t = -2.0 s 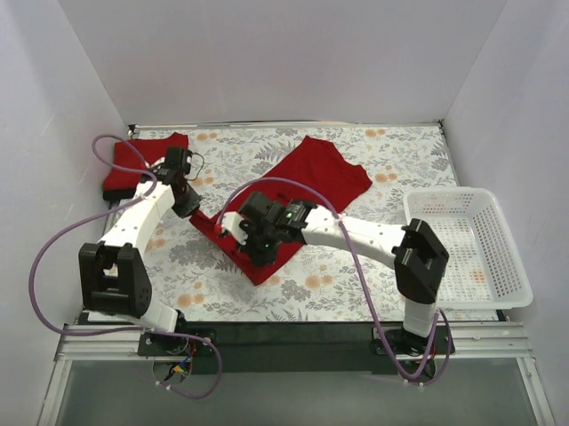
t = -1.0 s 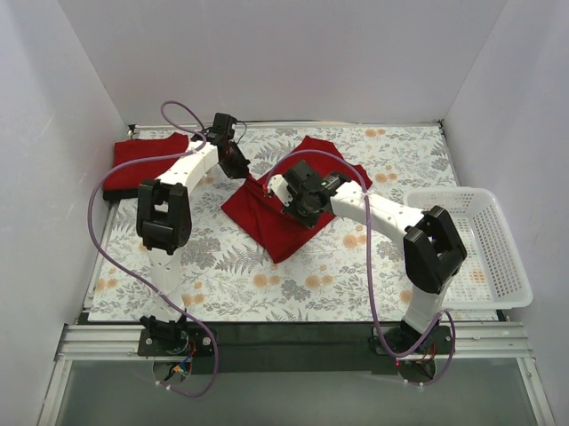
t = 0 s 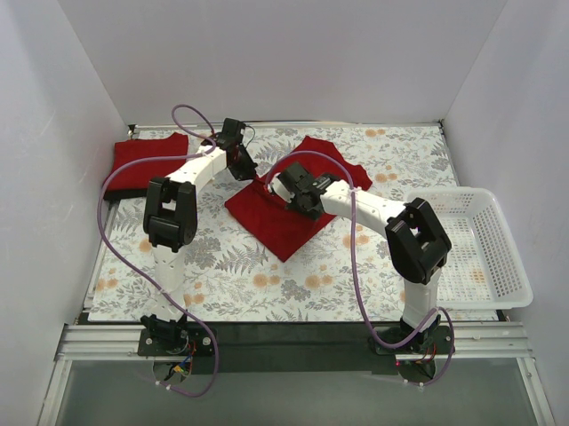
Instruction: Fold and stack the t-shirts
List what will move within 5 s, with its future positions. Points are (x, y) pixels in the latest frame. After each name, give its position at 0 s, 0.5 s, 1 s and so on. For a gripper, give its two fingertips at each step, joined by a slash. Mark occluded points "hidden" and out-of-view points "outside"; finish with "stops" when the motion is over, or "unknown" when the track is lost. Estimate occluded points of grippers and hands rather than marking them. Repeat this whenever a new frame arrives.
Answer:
robot's left gripper: (254, 178)/(256, 176) (257, 175)/(260, 174) (244, 178)/(266, 167) (225, 190)/(244, 181) (208, 226)/(229, 218) (208, 226)/(228, 218) (215, 209)/(233, 200) (224, 207)/(238, 201) (222, 212)/(228, 209) (219, 219)/(226, 214) (220, 219)/(229, 213)
robot's right gripper: (316, 211)/(317, 209) (320, 209)/(321, 208) (321, 215)/(329, 202) (299, 214)/(303, 209) (308, 213)/(311, 211) (296, 189)/(301, 185) (279, 217)/(285, 214) (308, 210)/(315, 209) (325, 216)/(331, 216) (314, 204)/(321, 204) (278, 169)/(286, 166)

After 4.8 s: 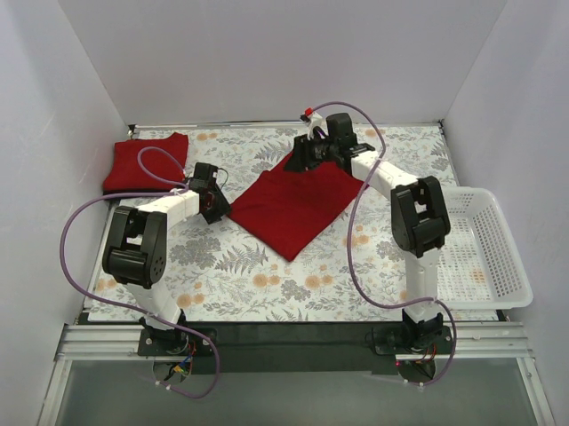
red t-shirt: (295, 196) (295, 196) (295, 196) (295, 196) (295, 196) (295, 196) (297, 196) (296, 197) (281, 213) (273, 222) (277, 220)
robot's left gripper: (220, 219)/(229, 213) (221, 219)/(229, 213) (221, 219)/(229, 214) (222, 219)/(228, 215) (219, 221)/(231, 213) (231, 205)/(236, 201) (237, 210)/(241, 207) (238, 210)/(241, 207) (225, 256)/(231, 251) (209, 260)/(222, 248) (203, 266)/(221, 252)
robot's right gripper: (283, 168)/(291, 164) (271, 174)/(278, 171) (268, 178)/(272, 176) (272, 176)/(273, 176) (275, 170)/(283, 168) (272, 216)/(276, 214) (281, 255)/(284, 254) (309, 259)/(311, 260) (323, 239)/(332, 237) (312, 228)/(317, 227) (311, 224)/(317, 223)

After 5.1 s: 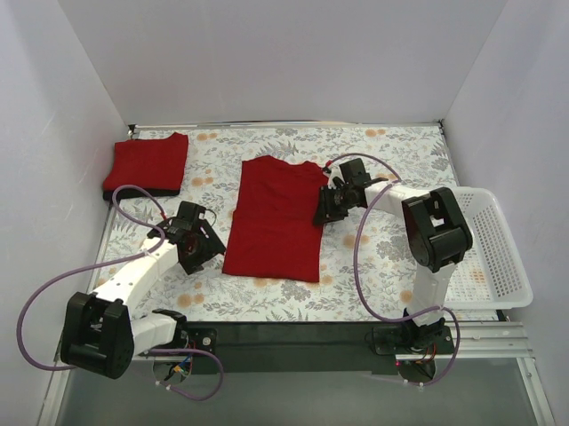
red t-shirt: (278, 220) (285, 219) (285, 219) (285, 219) (285, 219) (285, 219) (285, 219) (285, 220) (292, 241) (293, 239) (294, 236)
robot's left gripper: (203, 267)/(222, 253) (214, 272)/(238, 258) (225, 274)/(245, 266) (231, 277)/(243, 273) (240, 274)/(244, 273) (240, 274)/(244, 273) (240, 274)/(244, 273) (240, 274)/(244, 273) (239, 284)/(243, 283) (239, 266)/(243, 265) (245, 239)/(249, 237)
robot's right gripper: (313, 222)/(319, 222) (326, 213)/(339, 211) (340, 246)/(357, 244) (337, 262)/(355, 259) (328, 271)/(346, 269) (323, 275)/(339, 273) (323, 275)/(332, 273) (328, 273)/(329, 272) (343, 284)/(344, 284) (344, 264)/(345, 264) (353, 233)/(354, 233)

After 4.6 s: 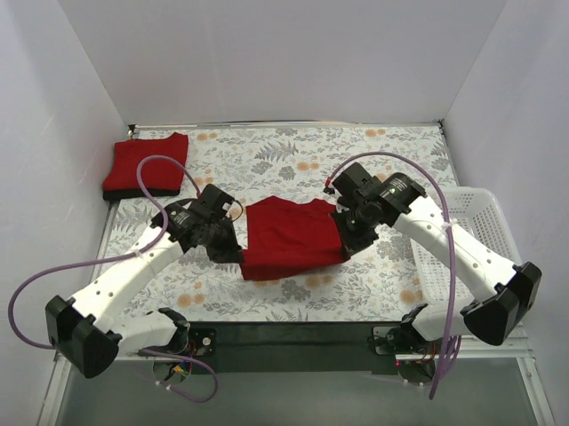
robot's left gripper: (240, 260)/(244, 259) (247, 233)/(251, 232) (244, 223)/(248, 222) (245, 225)/(248, 224) (248, 219)/(252, 218) (247, 220)/(251, 218) (236, 225)/(254, 217) (248, 216)/(267, 209) (250, 214)/(262, 210) (246, 207)/(266, 199) (262, 236)/(275, 230)
robot's right gripper: (344, 256)/(345, 255) (353, 229)/(354, 228) (344, 218)/(345, 218) (339, 215)/(340, 215) (346, 213)/(347, 213) (345, 217)/(347, 217) (342, 214)/(352, 212) (323, 210)/(333, 208) (320, 209)/(328, 208) (322, 195)/(328, 196) (299, 237)/(305, 239)

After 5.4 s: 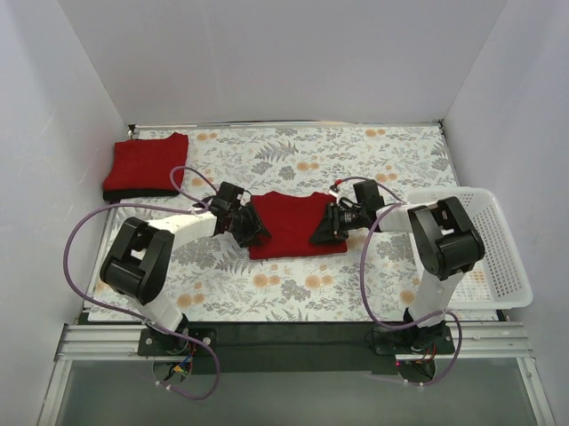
robot's left gripper: (260, 243)/(270, 235) (254, 253)/(263, 246) (250, 224)/(260, 218) (255, 208)/(261, 204) (245, 209)/(259, 200) (204, 211)/(231, 194) (183, 238)/(208, 218) (183, 240)/(208, 219) (210, 240)/(231, 218) (243, 245)/(258, 221) (261, 240)/(274, 217)
robot's right gripper: (309, 239)/(313, 241) (326, 247)/(330, 249) (333, 217)/(338, 218) (327, 199)/(331, 201) (334, 195)/(339, 197) (281, 228)/(295, 218) (250, 260)/(259, 244) (256, 260)/(259, 254) (262, 248)/(263, 247) (262, 242)/(263, 241) (261, 238)/(261, 238)

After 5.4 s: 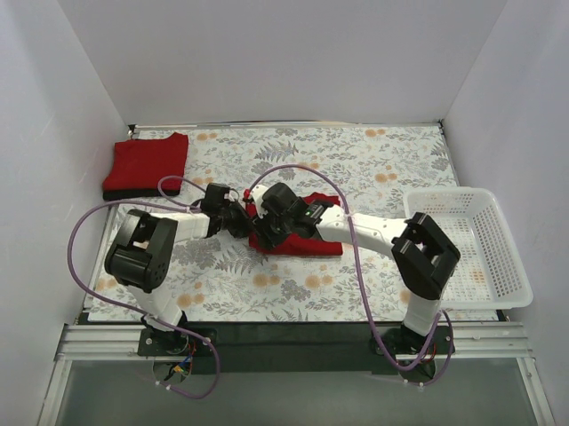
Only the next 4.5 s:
red t-shirt: (294, 225) (252, 186) (213, 165) (196, 162) (180, 159) (163, 155) (155, 158) (147, 160) stops
robot's left gripper: (261, 229)/(263, 227) (223, 179)/(226, 178) (185, 141)/(189, 141) (171, 121)/(175, 122) (158, 127)/(162, 127) (143, 125)/(147, 126) (125, 139)/(129, 140) (112, 151)/(117, 152) (107, 154)/(130, 155) (128, 130)/(151, 122)
robot's right gripper: (259, 245)/(268, 235) (275, 247)/(293, 229) (288, 260)/(307, 243) (286, 258)/(305, 241) (287, 259)/(306, 242) (288, 262)/(307, 245) (287, 264)/(305, 247) (286, 264)/(305, 247) (286, 266)/(305, 249) (292, 260)/(312, 244)

